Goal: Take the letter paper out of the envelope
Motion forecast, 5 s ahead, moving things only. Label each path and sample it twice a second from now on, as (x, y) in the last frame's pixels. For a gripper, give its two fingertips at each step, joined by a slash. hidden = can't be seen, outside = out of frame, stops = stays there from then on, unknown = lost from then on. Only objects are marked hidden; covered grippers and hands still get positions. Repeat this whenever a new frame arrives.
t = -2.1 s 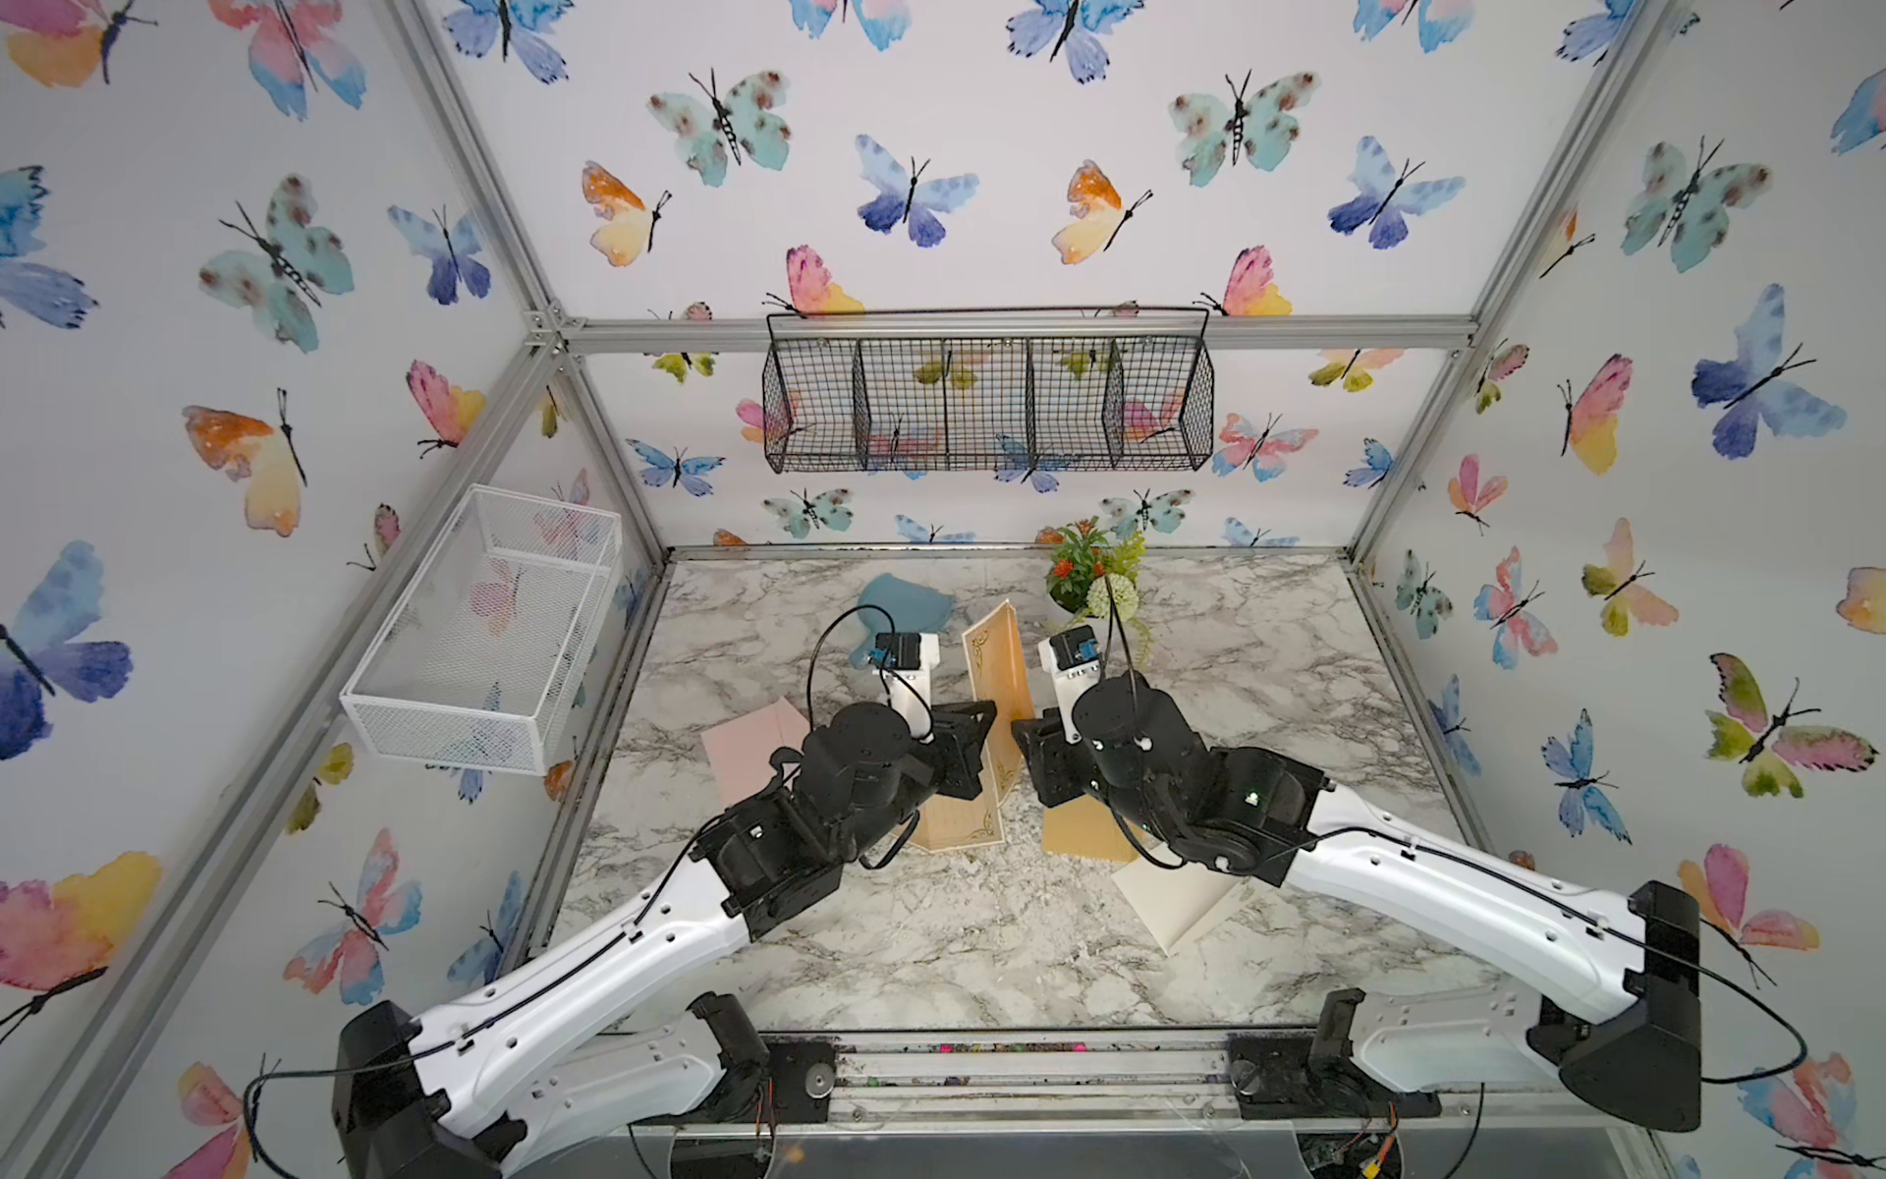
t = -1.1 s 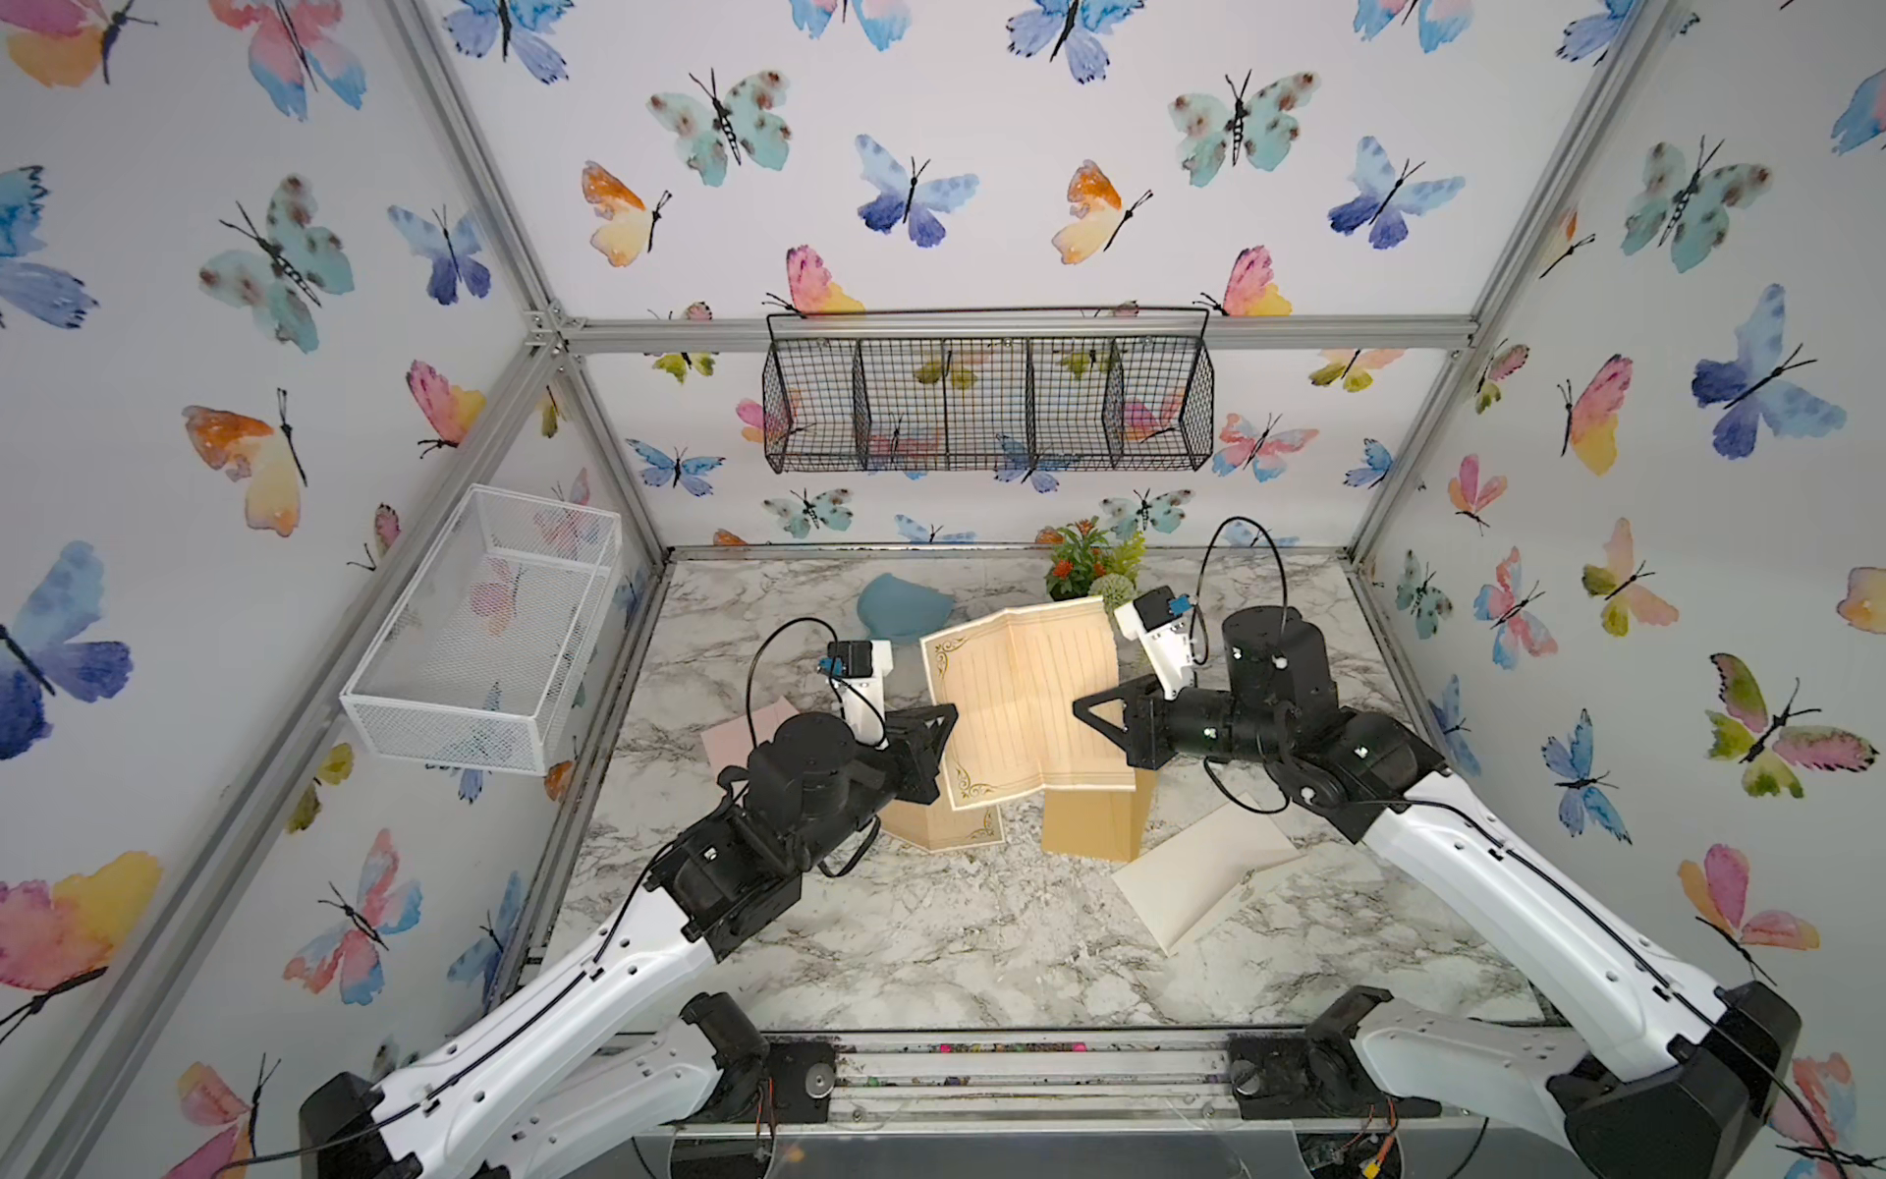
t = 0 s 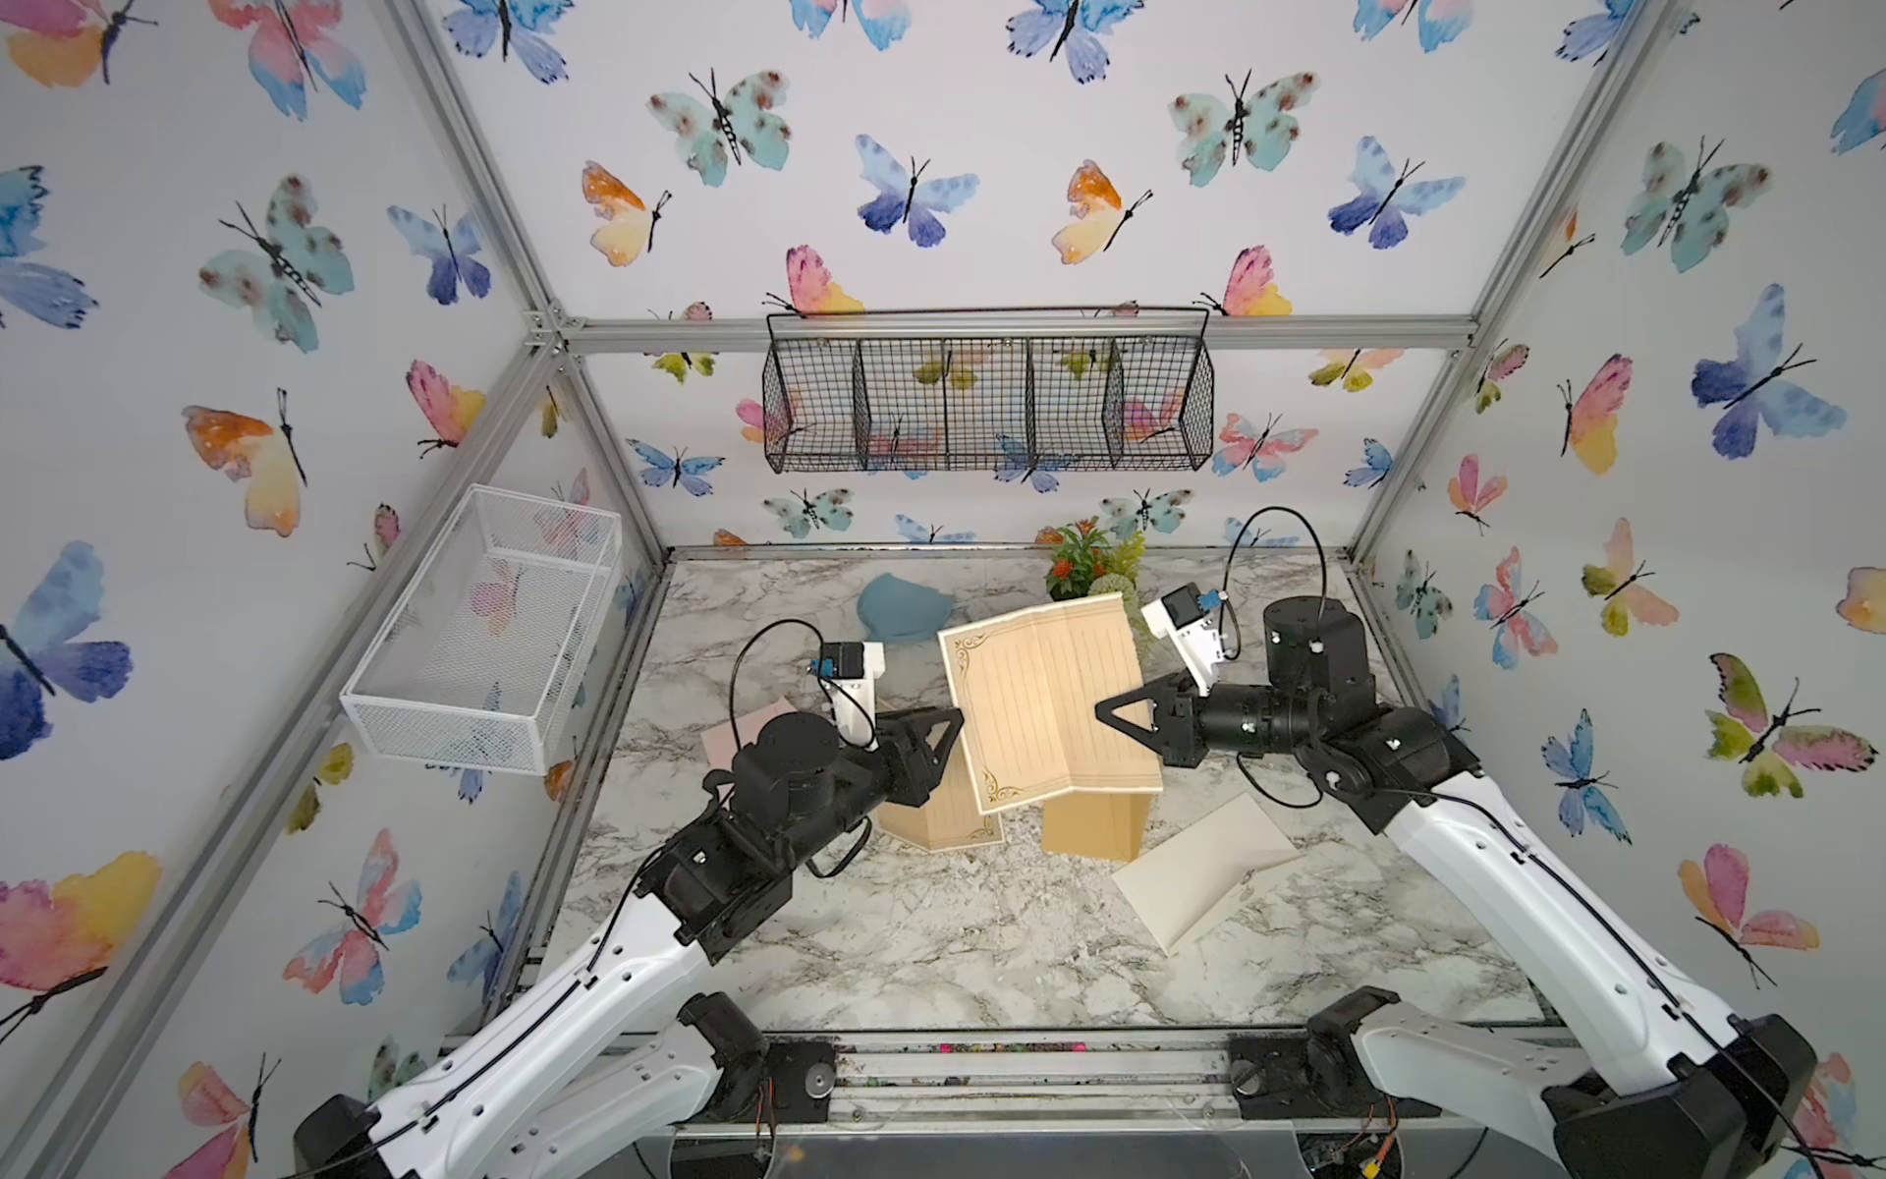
tan folded letter paper: (1049, 702) (1123, 686) (1231, 684) (1238, 700) (1243, 699) (1204, 684) stops
robot's left gripper: (935, 713)/(960, 715) (870, 715)/(907, 709) (878, 722)/(912, 718) (887, 726)/(920, 722) (896, 729)/(928, 725) (898, 724)/(929, 720) (898, 724)/(929, 720) (915, 723)/(945, 720) (980, 751)/(1009, 751) (989, 773)/(1018, 775) (1006, 784)/(1034, 787)
robot's right gripper: (1099, 710)/(1100, 709) (1188, 680)/(1190, 681) (1270, 693)/(1271, 694) (1272, 717)/(1273, 718) (1247, 719)/(1248, 721) (1230, 695)/(1240, 706) (1256, 670)/(1290, 697) (1275, 707)/(1315, 722) (1184, 795)/(1240, 807) (1191, 879)/(1260, 899) (1202, 895)/(1276, 922)

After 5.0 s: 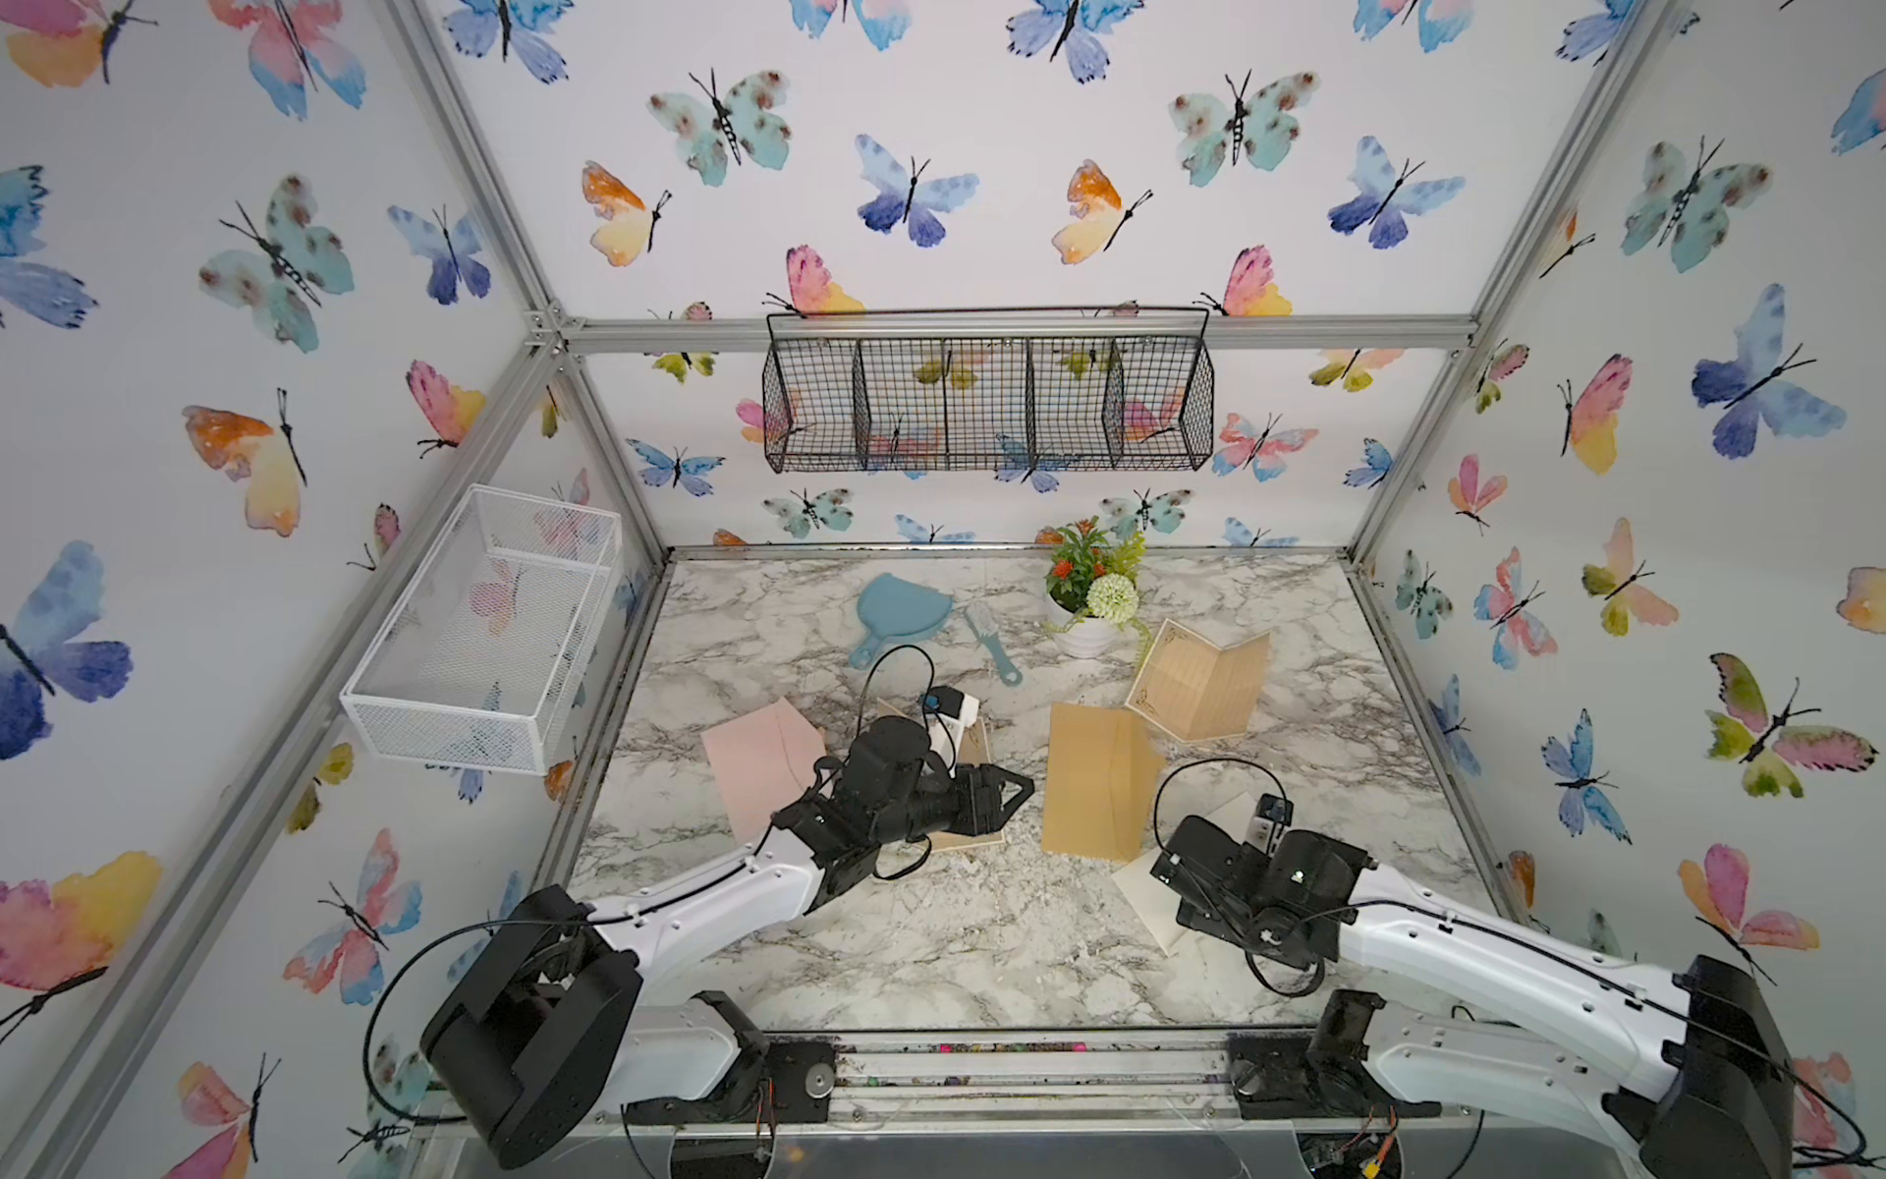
white envelope: (1205, 872) (1205, 872) (1193, 854) (1177, 830) (1151, 760) (1062, 753) (1042, 748) (1012, 761) (998, 748) stops
robot's left gripper: (1006, 784)/(1034, 787) (1006, 775)/(1034, 779) (1001, 774)/(1029, 778) (999, 760)/(1027, 764) (1012, 750)/(1033, 755) (1011, 750)/(1032, 757) (969, 743)/(998, 751) (982, 747)/(989, 750) (971, 745)/(972, 745) stops
robot's right gripper: (1202, 895)/(1276, 922) (1203, 877)/(1264, 903) (1206, 893)/(1232, 903) (1222, 847)/(1224, 848) (1206, 779)/(1209, 779) (1115, 767)/(1117, 767) (1108, 752)/(1109, 752) (1078, 763)/(1080, 763) (1114, 757)/(1131, 753) (991, 810)/(1003, 802) (1034, 742)/(1060, 732)

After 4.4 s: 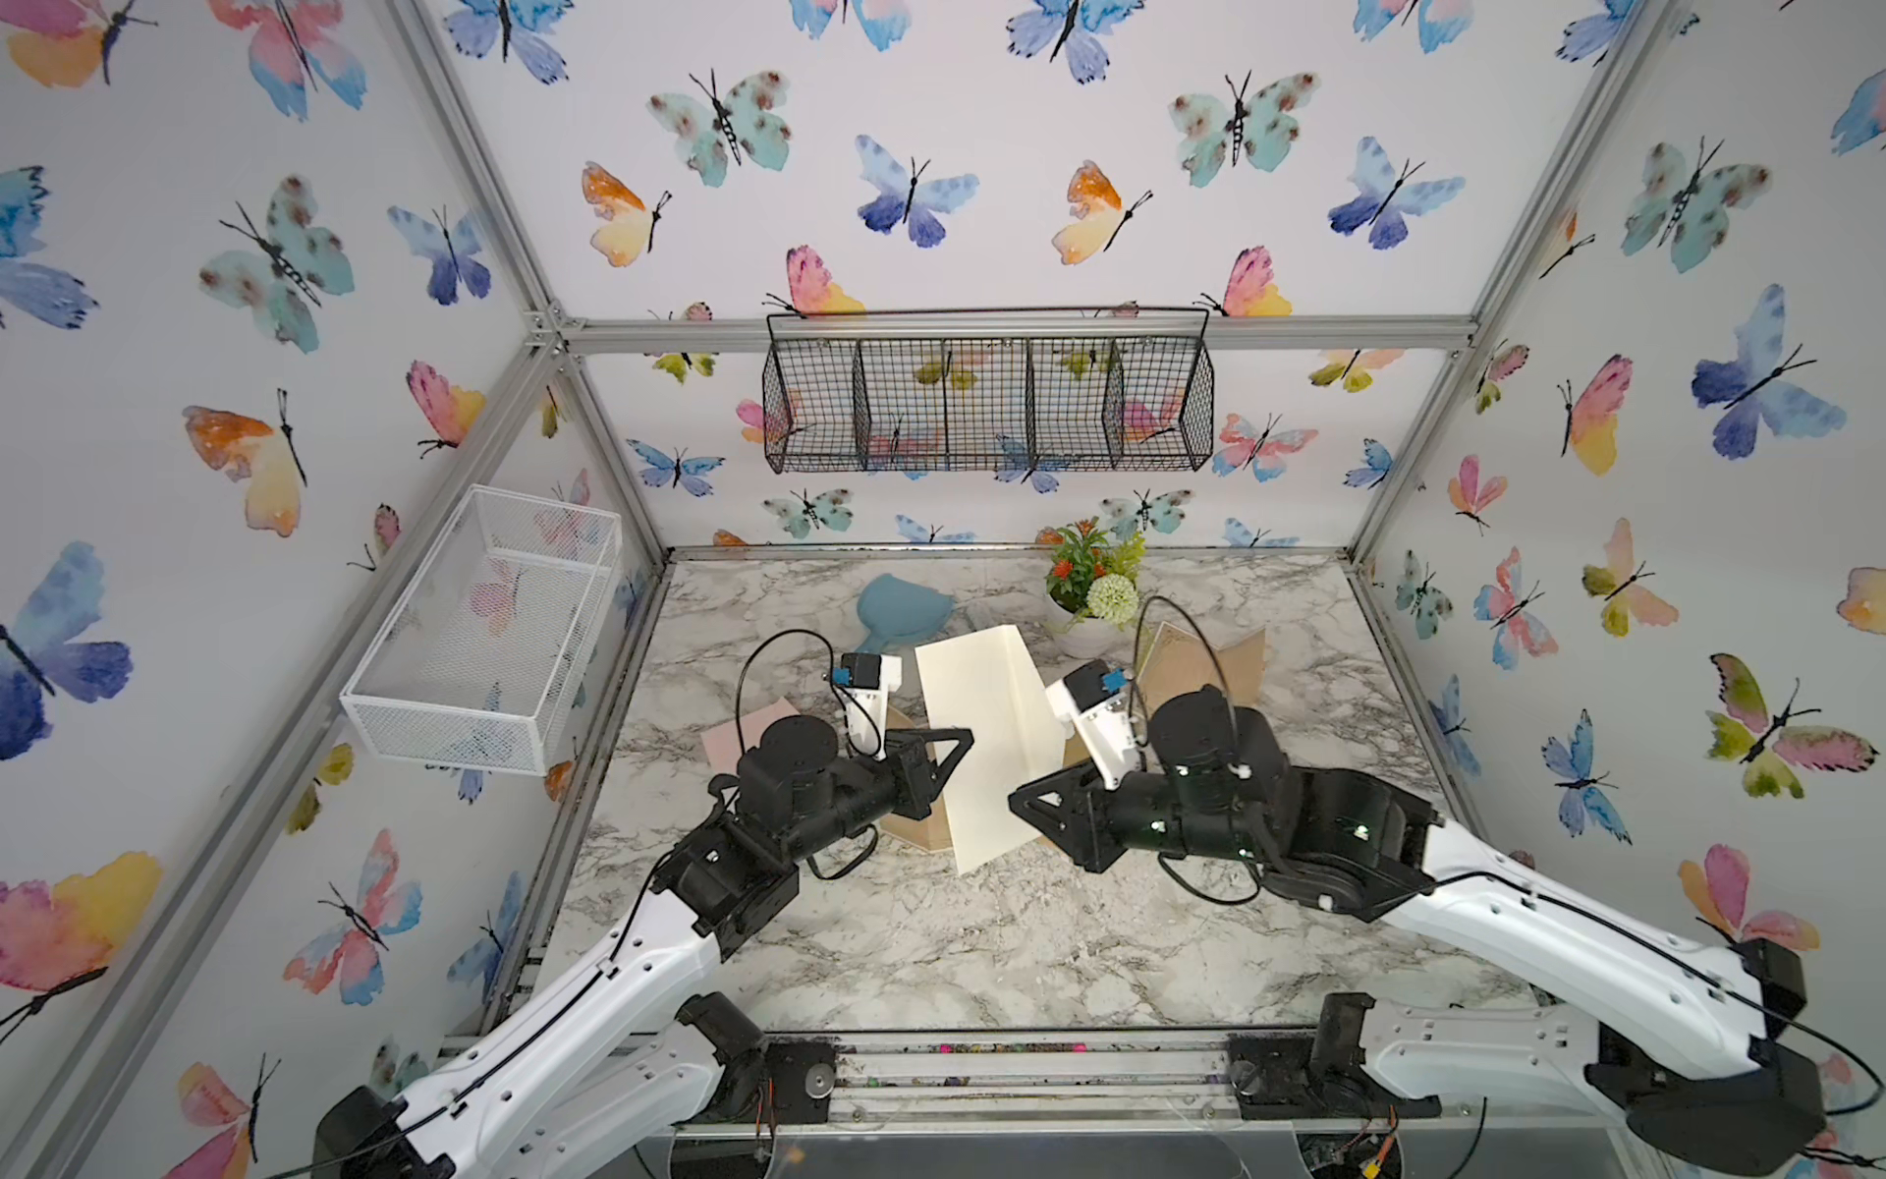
robot's right gripper: (1015, 796)/(1025, 789) (1025, 755)/(1051, 743) (1037, 744)/(1059, 732) (1033, 764)/(1045, 748) (1026, 768)/(1036, 751) (1030, 757)/(1039, 742) (1032, 749)/(1038, 738) (1024, 749)/(1026, 739) (1025, 748)/(1025, 744) (1024, 753)/(1024, 752) (1032, 760)/(1032, 759)

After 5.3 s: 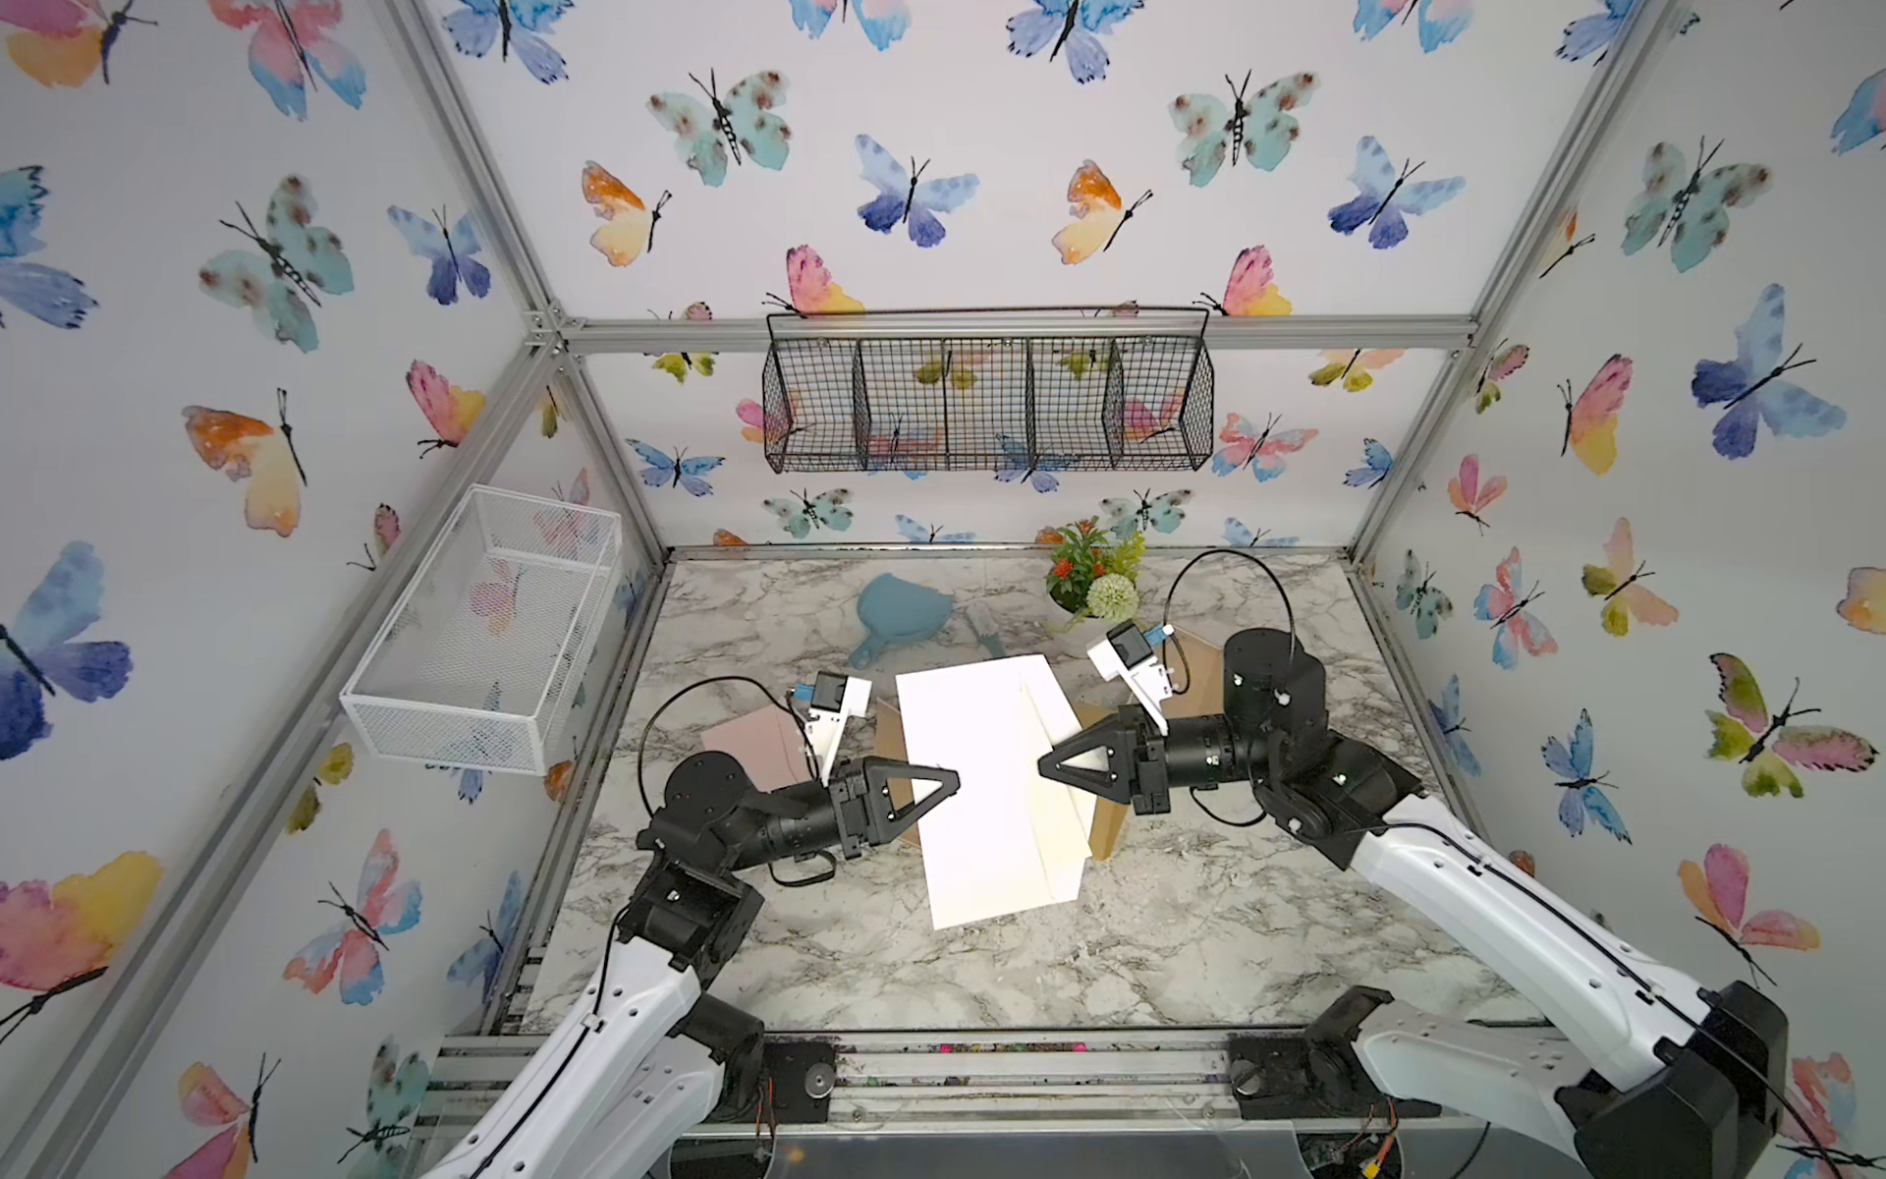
white envelope: (981, 790) (928, 690) (819, 661) (779, 633) (755, 624) (762, 637) stops
cream-backed tan letter paper: (1002, 790) (1090, 716) (1104, 712) (1098, 740) (1102, 755) (1100, 761) (1085, 760) (1068, 760) (1056, 781) stops
robot's left gripper: (950, 771)/(950, 771) (890, 684)/(890, 684) (787, 661)/(787, 661) (759, 641)/(759, 641) (724, 621)/(724, 619) (723, 643)/(721, 617) (726, 733)/(723, 704) (775, 751)/(776, 727) (927, 748)/(939, 751) (995, 769)/(1007, 780) (986, 766)/(997, 779)
robot's right gripper: (1047, 758)/(1047, 757) (1130, 717)/(1130, 716) (1134, 714)/(1135, 714) (1129, 741)/(1130, 740) (1133, 761)/(1133, 761) (1129, 760)/(1130, 759) (1122, 768)/(1122, 768) (1101, 758)/(1101, 758) (1090, 778)/(1090, 777) stops

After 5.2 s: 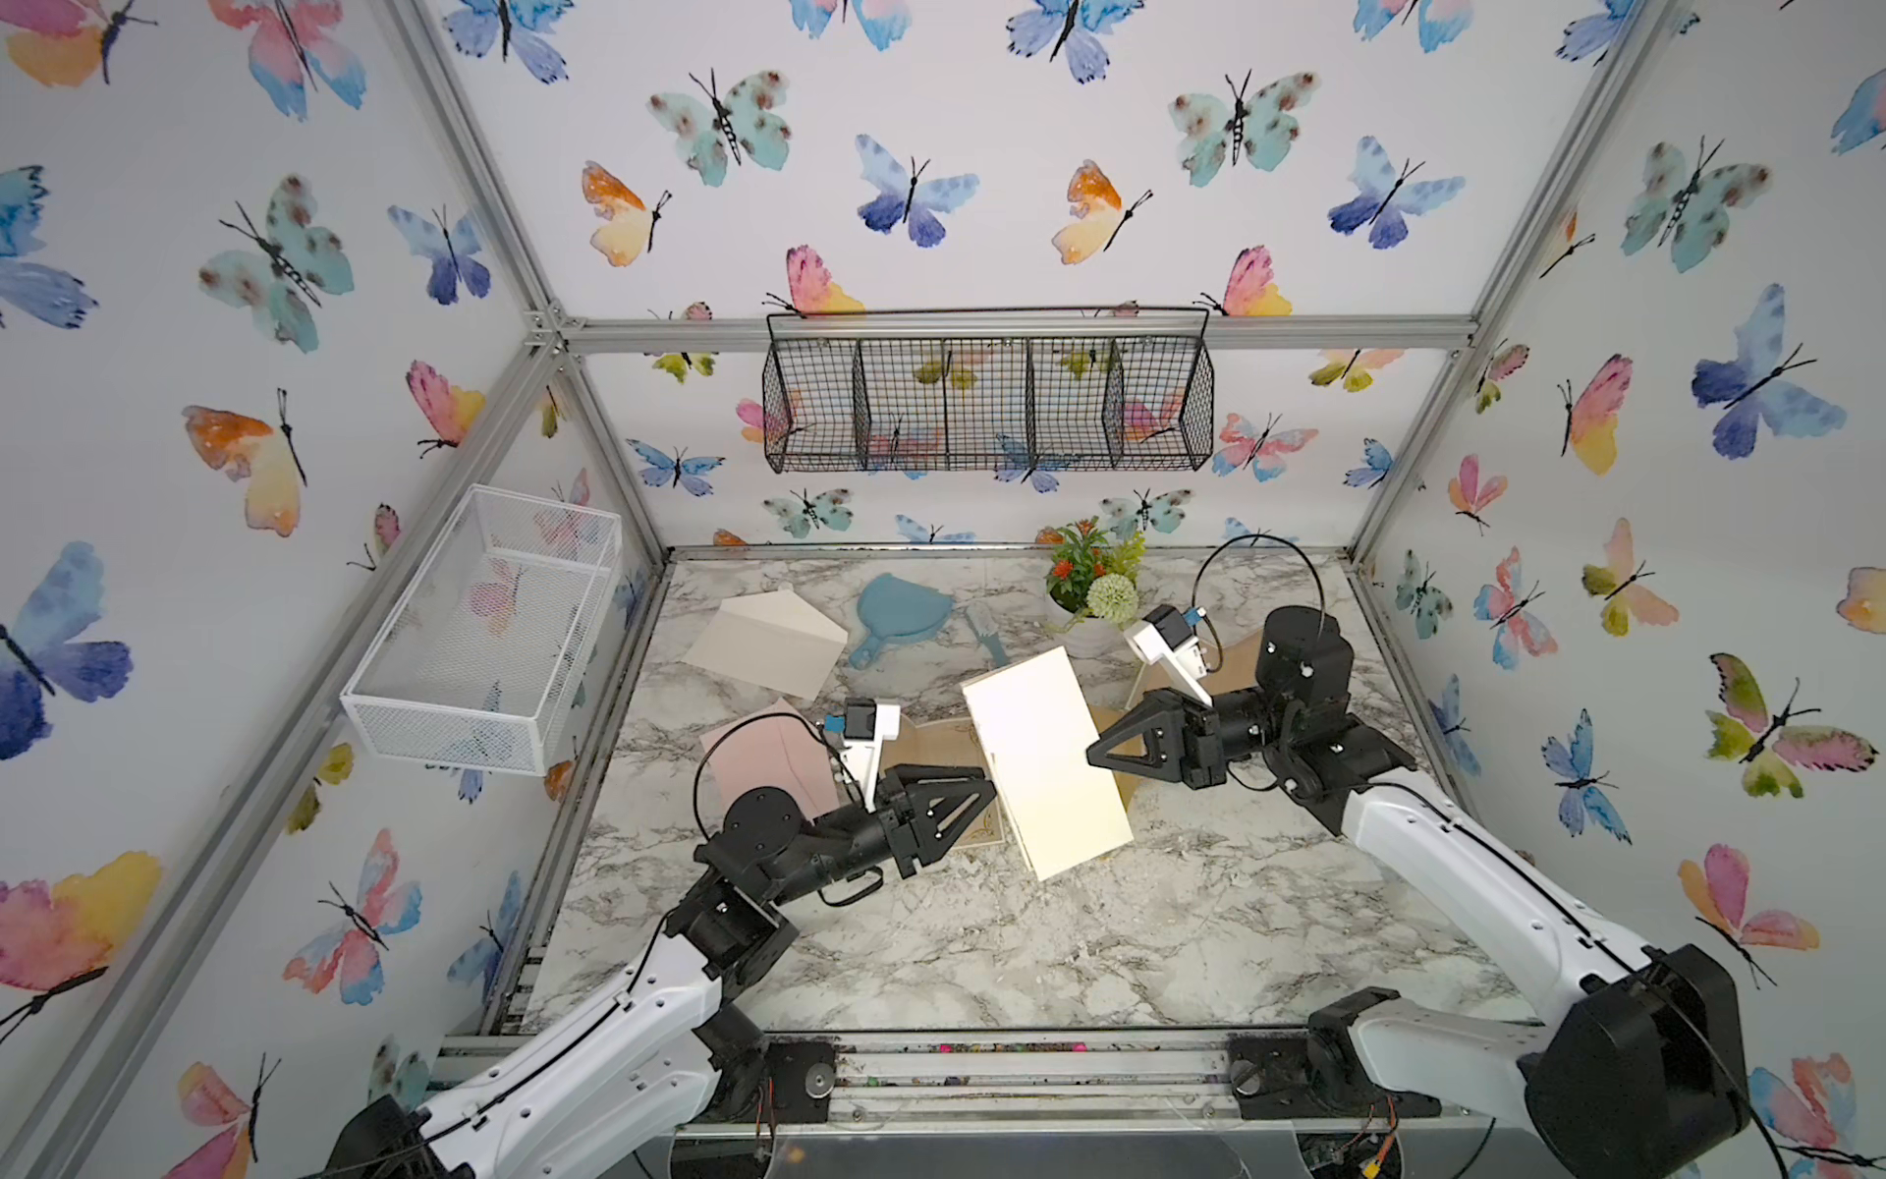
cream-backed tan letter paper: (1046, 763) (1046, 763) (1046, 761) (1046, 763) (1046, 780) (1026, 756) (1004, 732) (1001, 744) (1007, 739) (1023, 729) (1023, 738)
robot's left gripper: (982, 774)/(993, 787) (973, 777)/(983, 790) (986, 783)/(994, 797) (994, 782)/(1002, 796) (1006, 773)/(1011, 783) (1033, 763)/(1034, 763) (999, 730)/(1000, 730) (997, 735)/(998, 735) (1002, 743)/(1003, 743) (981, 740)/(982, 740) (962, 746)/(963, 746)
robot's right gripper: (1089, 757)/(1088, 756) (1089, 754)/(1089, 753) (1089, 749)/(1088, 748) (1088, 754)/(1087, 753) (1086, 768)/(1085, 767) (1083, 764)/(1072, 747) (1029, 750)/(1089, 722) (1015, 767)/(1082, 748) (1028, 756)/(1071, 744) (1080, 732)/(1090, 729) (1087, 731)/(1089, 730)

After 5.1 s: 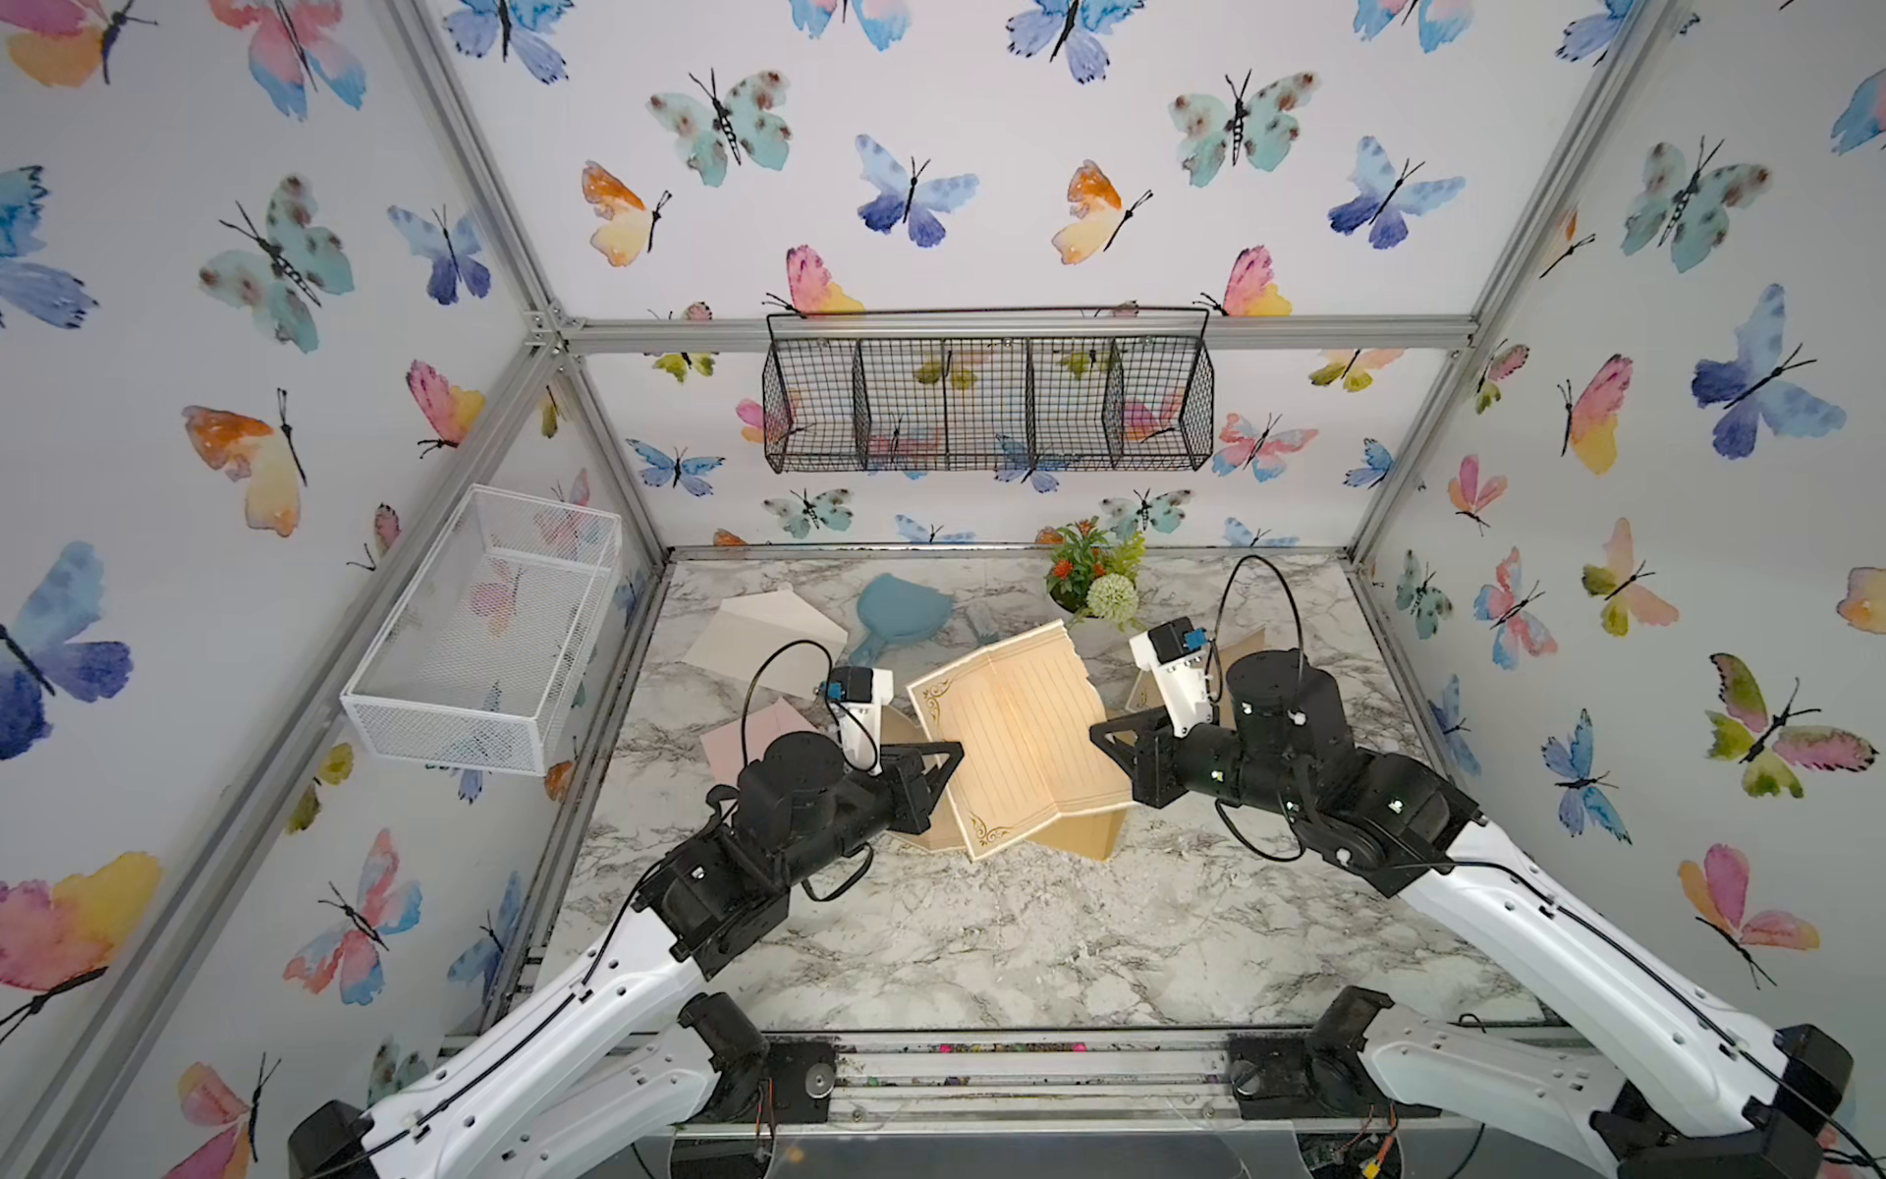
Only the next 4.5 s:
cream-backed tan letter paper: (1023, 740) (1023, 740) (1064, 731) (1158, 743) (1227, 760) (1217, 805) (1188, 867) (1249, 852) (1203, 791) (1217, 811)
robot's left gripper: (956, 748)/(957, 748) (942, 750)/(943, 750) (915, 755)/(946, 755) (875, 745)/(912, 739) (892, 745)/(925, 742) (909, 742)/(939, 739) (928, 741)/(955, 738) (943, 740)/(967, 739) stops
robot's right gripper: (1094, 731)/(1095, 730) (1106, 730)/(1108, 729) (1122, 726)/(1124, 725) (1191, 734)/(1193, 734) (1274, 727)/(1276, 728) (1250, 779)/(1253, 779) (1217, 837)/(1219, 838) (1258, 846)/(1261, 847) (1247, 772)/(1249, 773) (1245, 807)/(1247, 808)

